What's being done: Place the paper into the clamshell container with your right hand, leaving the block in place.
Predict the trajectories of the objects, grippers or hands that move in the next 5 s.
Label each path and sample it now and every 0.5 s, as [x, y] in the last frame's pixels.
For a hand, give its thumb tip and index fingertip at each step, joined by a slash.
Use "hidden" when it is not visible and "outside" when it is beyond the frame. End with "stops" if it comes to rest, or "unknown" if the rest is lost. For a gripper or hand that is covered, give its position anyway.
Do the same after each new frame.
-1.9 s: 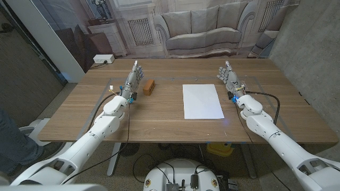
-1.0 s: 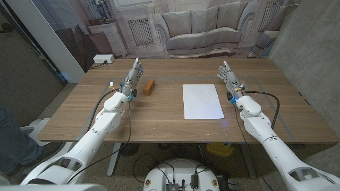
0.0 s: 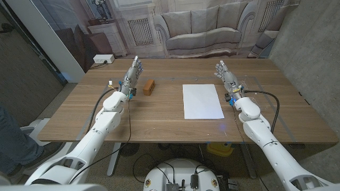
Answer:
right robot hand: [221, 61]/[217, 65] [219, 62]/[215, 66] [217, 63]/[214, 66] [217, 65]/[215, 66] [216, 67]/[215, 67] [214, 68]/[215, 68] [212, 71]/[214, 68] [209, 72]/[212, 68] [205, 74]/[210, 69] [201, 76]/[207, 70] [198, 79]/[205, 71]

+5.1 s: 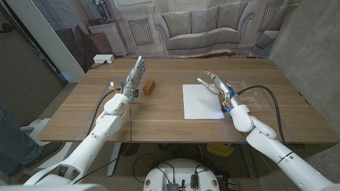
right robot hand: [198, 79]/[205, 72] [196, 81]/[203, 74] [194, 84]/[202, 75] [192, 86]/[200, 77] [190, 88]/[198, 79] [188, 90]/[196, 80] [187, 92]/[195, 82] [186, 94]/[194, 84] [187, 96]/[194, 85] [187, 98]/[194, 86] [187, 99]/[195, 88]

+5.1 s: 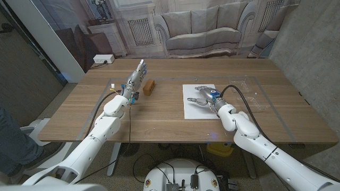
right robot hand: [188, 99]/[195, 88] [188, 100]/[196, 89] [189, 101]/[196, 90] [190, 102]/[197, 91] [191, 103]/[197, 93] [192, 104]/[197, 93] [193, 103]/[198, 92] [194, 102]/[198, 92] stops

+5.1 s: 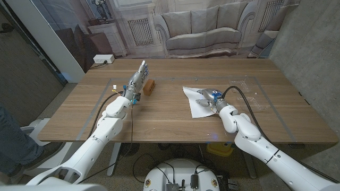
white paper sheet: [203, 102] [204, 100] [205, 98] [208, 95] [211, 93] [214, 89] [217, 85] [221, 82] [225, 79] [229, 76] [234, 75]
right robot hand: [195, 101]/[197, 92] [196, 98]/[197, 90] [197, 96]/[199, 88] [199, 93]/[200, 84] [201, 90]/[203, 82] [204, 86]/[206, 78] [207, 83]/[209, 73] [211, 79]/[213, 70] [215, 76]/[218, 67] [219, 74]/[223, 64] [224, 72]/[228, 63]

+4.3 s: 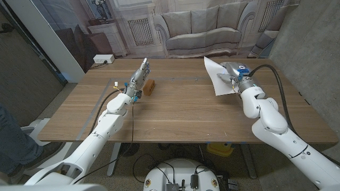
white paper sheet: [227, 77] [232, 76] [237, 74] [241, 74] [244, 75] [247, 75] [248, 79] [246, 85] [243, 89] stops
right robot hand: [217, 74]/[220, 65] [222, 73]/[226, 64] [227, 71]/[231, 63] [231, 71]/[236, 63] [235, 71]/[240, 63] [238, 72]/[245, 64] [242, 73]/[248, 65] [245, 74]/[250, 67] [245, 75]/[251, 69] stops

